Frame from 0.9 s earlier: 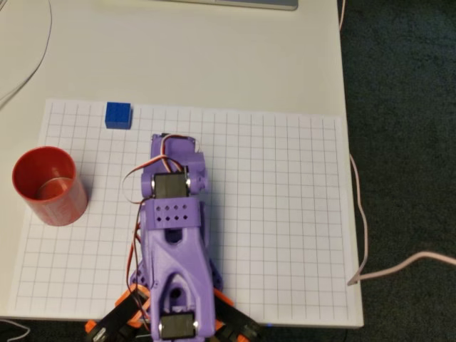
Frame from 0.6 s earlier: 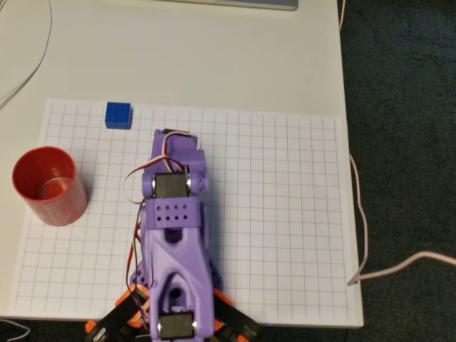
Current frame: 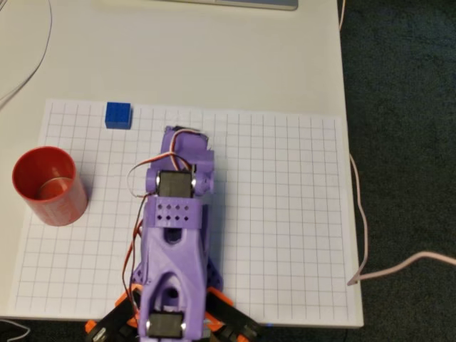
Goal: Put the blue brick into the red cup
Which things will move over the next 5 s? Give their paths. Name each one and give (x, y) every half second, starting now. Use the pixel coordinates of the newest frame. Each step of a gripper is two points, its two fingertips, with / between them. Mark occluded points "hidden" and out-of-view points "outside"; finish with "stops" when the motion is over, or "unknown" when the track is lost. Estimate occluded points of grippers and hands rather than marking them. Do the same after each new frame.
gripper: (187, 140)/(187, 140) (175, 109)/(175, 109) (116, 91)/(116, 91) (85, 102)/(85, 102) (118, 111)/(118, 111) (108, 124)/(112, 89) (121, 135)/(126, 92) (121, 134)/(122, 118) (134, 86)/(135, 67) (32, 151)/(20, 131) (39, 186)/(28, 168)

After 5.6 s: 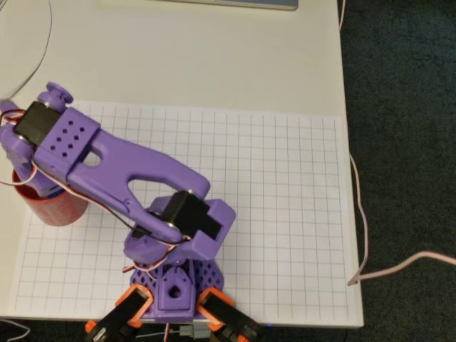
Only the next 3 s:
gripper: (42, 181)/(6, 116) (40, 184)/(12, 139) (58, 138)/(58, 138) (165, 66)/(165, 65) (165, 133)/(165, 133) (167, 157)/(167, 152) (167, 157)/(167, 153)

